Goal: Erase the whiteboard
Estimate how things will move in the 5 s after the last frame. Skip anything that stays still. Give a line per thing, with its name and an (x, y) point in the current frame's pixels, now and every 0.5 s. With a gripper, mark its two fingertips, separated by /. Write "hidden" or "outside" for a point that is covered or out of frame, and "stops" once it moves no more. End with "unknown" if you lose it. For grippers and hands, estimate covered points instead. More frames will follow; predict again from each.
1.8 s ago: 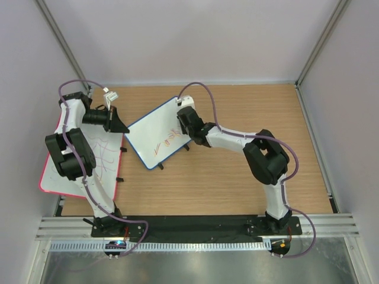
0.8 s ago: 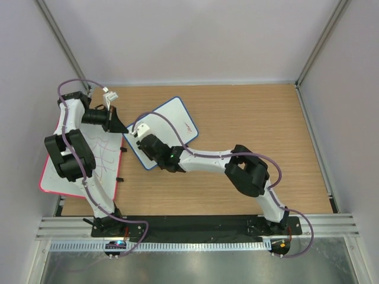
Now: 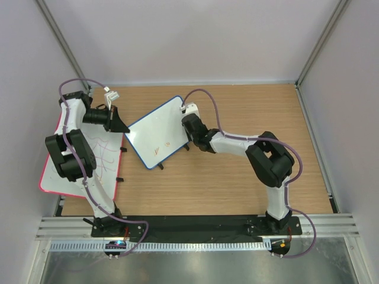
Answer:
robot's right gripper: (190, 131)/(195, 130) (180, 110)/(185, 108) (194, 134)/(199, 132) (180, 112)/(184, 110) (192, 136)/(196, 134) (178, 112)/(183, 109) (151, 148)/(155, 144) (154, 154)/(159, 150) (174, 141)/(178, 139) (147, 155)/(151, 152) (186, 127)/(191, 125)

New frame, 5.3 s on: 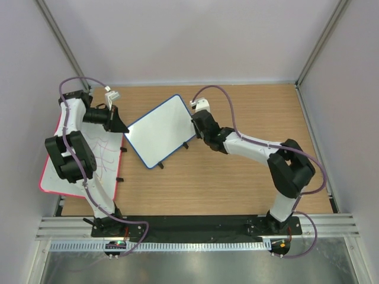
blue-framed whiteboard: (162, 132) (161, 132) (160, 132) (159, 133) (158, 133) (158, 133) (158, 133) (157, 132) (153, 120) (152, 107) (152, 105)
robot's left gripper: (129, 131)/(129, 131) (129, 132)/(129, 132) (128, 132)/(129, 132) (127, 135)/(128, 135) (126, 135)/(129, 138) (123, 133)/(129, 138) (121, 134)/(128, 138) (120, 133)/(127, 137) (118, 131)/(127, 135) (119, 134)/(127, 138) (119, 134)/(127, 138)
robot's right gripper: (198, 128)/(203, 126) (217, 162)/(222, 160) (204, 166)/(217, 160) (184, 157)/(193, 149) (186, 153)/(192, 146) (184, 149)/(188, 145) (184, 146)/(188, 142) (184, 146)/(186, 144) (179, 135)/(181, 133) (174, 125)/(177, 123) (173, 123)/(175, 122)

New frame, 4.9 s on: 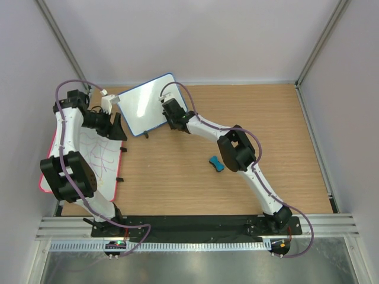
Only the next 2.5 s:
robot's left gripper: (119, 134)/(127, 138) (119, 135)/(128, 138) (126, 142)/(134, 146) (128, 163)/(138, 170) (126, 164)/(137, 173) (127, 163)/(138, 173)
robot's right gripper: (173, 123)/(175, 122) (169, 120)/(172, 119) (170, 128)/(184, 122) (197, 140)/(216, 135) (230, 160)/(250, 160) (238, 159)/(258, 163)

